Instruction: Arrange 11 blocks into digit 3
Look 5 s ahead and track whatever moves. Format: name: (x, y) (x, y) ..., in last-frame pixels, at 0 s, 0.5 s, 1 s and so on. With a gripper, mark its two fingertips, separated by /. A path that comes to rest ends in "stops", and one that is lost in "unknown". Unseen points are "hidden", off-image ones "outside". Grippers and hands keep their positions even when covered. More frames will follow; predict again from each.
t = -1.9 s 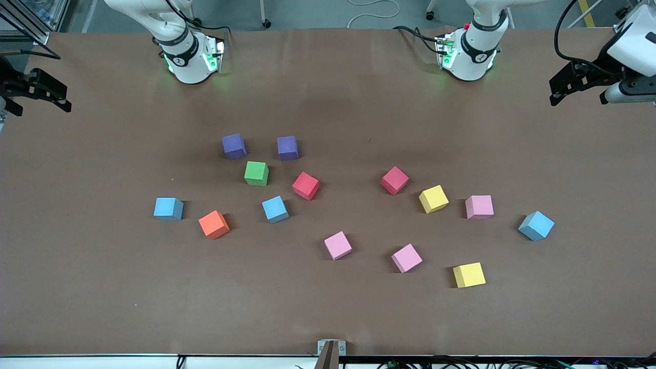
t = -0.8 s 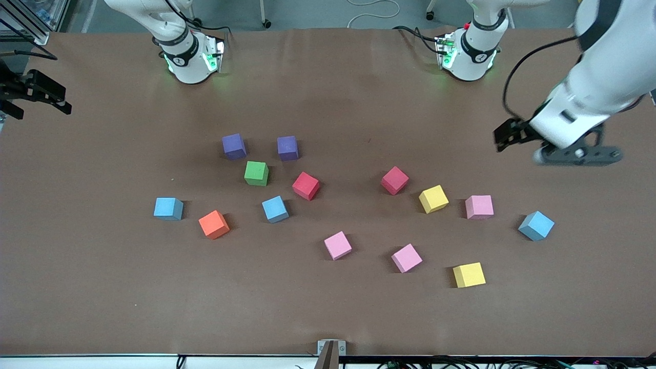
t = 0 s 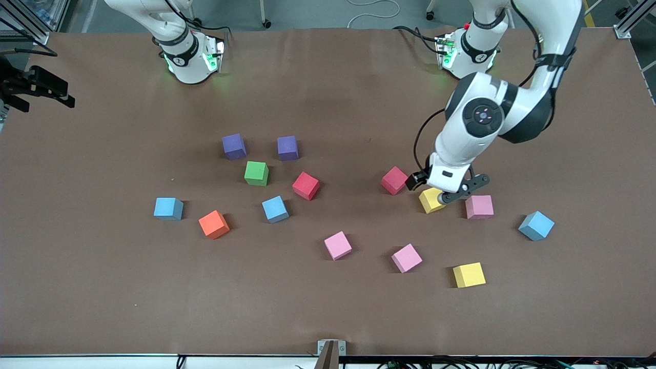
red cube: (395, 180) (395, 180) (395, 180) (392, 179) (373, 169) (340, 144) (332, 139) (326, 138) (325, 136) hidden (324, 135)
robot's left gripper: (414, 188)/(440, 175) (393, 189)/(415, 174) (387, 190)/(407, 173) (388, 186)/(403, 172) (364, 169)/(377, 161) (332, 140)/(347, 137) (323, 137)/(338, 135) (318, 136)/(332, 134) (313, 133)/(334, 132) (305, 144)/(332, 142) (330, 200)/(360, 194)
robot's right gripper: (31, 108)/(73, 104) (32, 108)/(74, 105) (29, 111)/(72, 107) (29, 110)/(72, 106) (27, 109)/(70, 106) (27, 109)/(70, 106) (23, 109)/(67, 105) (23, 119)/(66, 116) (42, 151)/(81, 149) (43, 162)/(79, 164) (83, 167)/(114, 182)

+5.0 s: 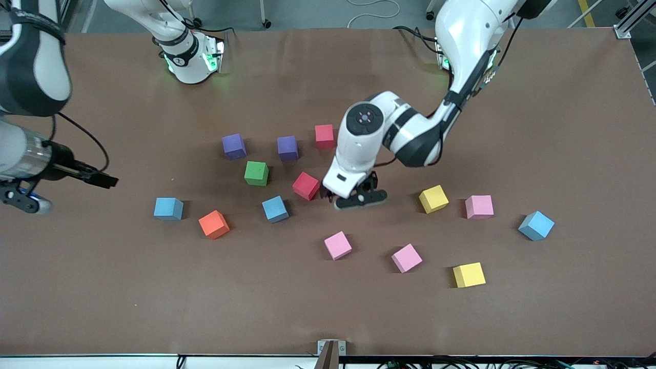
pink cube: (337, 245) (337, 245) (339, 246) (339, 246) (336, 249) (337, 252) (352, 232) (372, 188) (367, 159) (361, 141) (347, 135)
robot's left gripper: (331, 200)/(360, 194) (323, 246)/(348, 235) (324, 253)/(348, 242) (325, 252)/(348, 241) (321, 256)/(342, 246) (324, 258)/(338, 251) (344, 241)/(356, 231) (372, 193)/(379, 180) (367, 166)/(367, 151) (362, 148)/(359, 134) (347, 143)/(345, 129)
robot's right gripper: (83, 167)/(114, 182) (120, 162)/(140, 188) (162, 154)/(177, 181) (192, 142)/(203, 167) (213, 140)/(222, 163) (227, 137)/(236, 158) stops

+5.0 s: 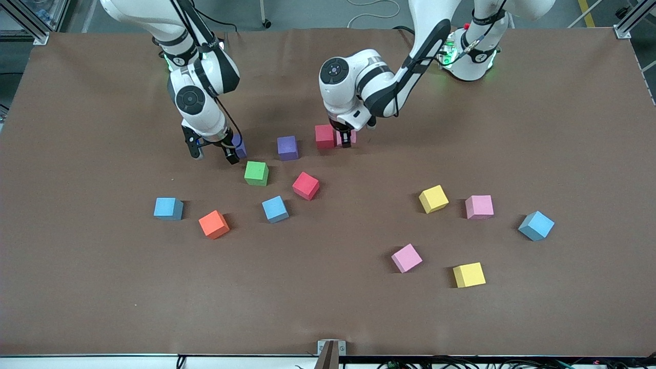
purple cube: (234, 146) (236, 148) (236, 148) (236, 148) (237, 148) (245, 145) (256, 131) (274, 121) (288, 125) (295, 132) (300, 136)
robot's left gripper: (347, 143)/(345, 129) (345, 143)/(344, 129) (345, 144)/(344, 130) (342, 145)/(341, 131) (342, 145)/(341, 131) (341, 147)/(340, 126) (341, 145)/(340, 122) (339, 136)/(339, 113) (349, 142)/(349, 115) (379, 176)/(385, 146) (417, 199)/(437, 172)
robot's right gripper: (227, 138)/(235, 159) (229, 142)/(235, 157) (229, 142)/(235, 157) (229, 143)/(235, 157) (230, 143)/(235, 157) (240, 139)/(244, 152) (250, 125)/(253, 139) (272, 112)/(274, 126) (283, 117)/(285, 131) (293, 125)/(294, 139) (297, 130)/(298, 144)

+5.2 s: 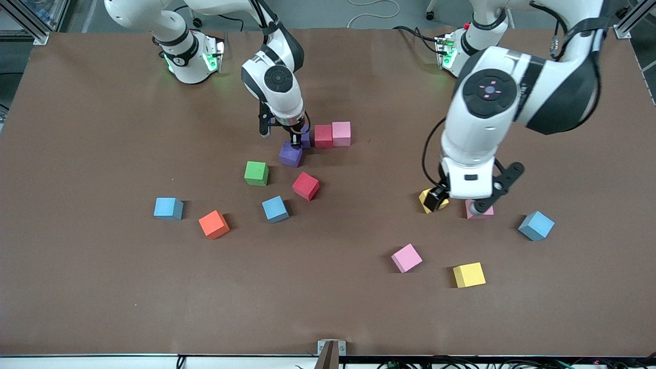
robot's left gripper: (435, 206)/(459, 181) (469, 202)/(502, 183) (518, 177)/(561, 166) (572, 145)/(620, 140) (571, 130)/(619, 126) (571, 131)/(619, 126) (570, 131)/(617, 127) (567, 132)/(615, 129) (559, 132)/(603, 128) (539, 133)/(581, 125) (542, 133)/(584, 125)
robot's right gripper: (297, 130)/(298, 144) (298, 131)/(299, 145) (300, 131)/(301, 145) (302, 132)/(303, 146) (303, 132)/(303, 146) (302, 131)/(303, 146) (301, 127)/(302, 150) (300, 127)/(301, 150) (297, 125)/(298, 148) (289, 126)/(290, 150) (278, 133)/(290, 155)

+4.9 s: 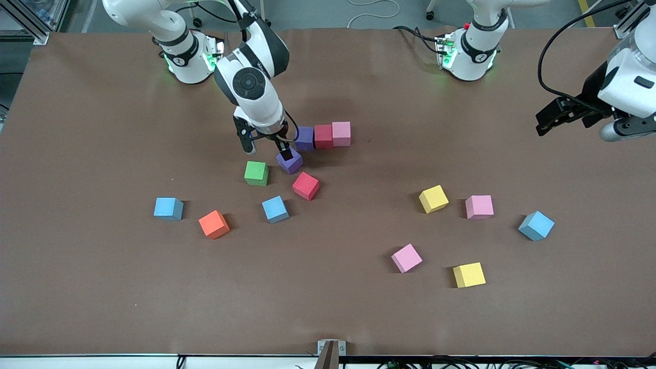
purple cube: (289, 161) (289, 161) (289, 161) (291, 162) (297, 161) (301, 159) stops
robot's left gripper: (540, 133)/(582, 125) (549, 140)/(591, 130) (550, 143)/(591, 134) (548, 147)/(589, 137) (561, 147)/(602, 137) (561, 147)/(602, 137) (556, 147)/(597, 137) (554, 147)/(595, 137) stops
robot's right gripper: (279, 132)/(288, 155) (278, 147)/(296, 164) (279, 153)/(296, 167) (283, 160)/(298, 165) (290, 162)/(306, 162) (292, 160)/(308, 160) stops

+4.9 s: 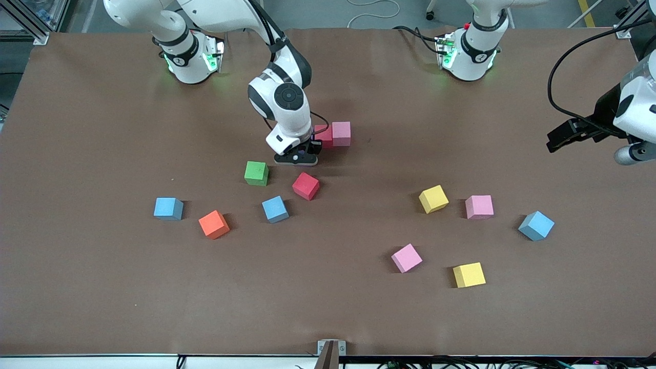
robot's left gripper: (551, 149)/(592, 139) (547, 149)/(589, 139) (547, 149)/(588, 140) (550, 151)/(592, 141) (555, 150)/(596, 140) (557, 148)/(599, 138) (562, 146)/(605, 136) (579, 136)/(622, 124) (571, 132)/(614, 121) (570, 132)/(614, 121) (553, 130)/(597, 121)

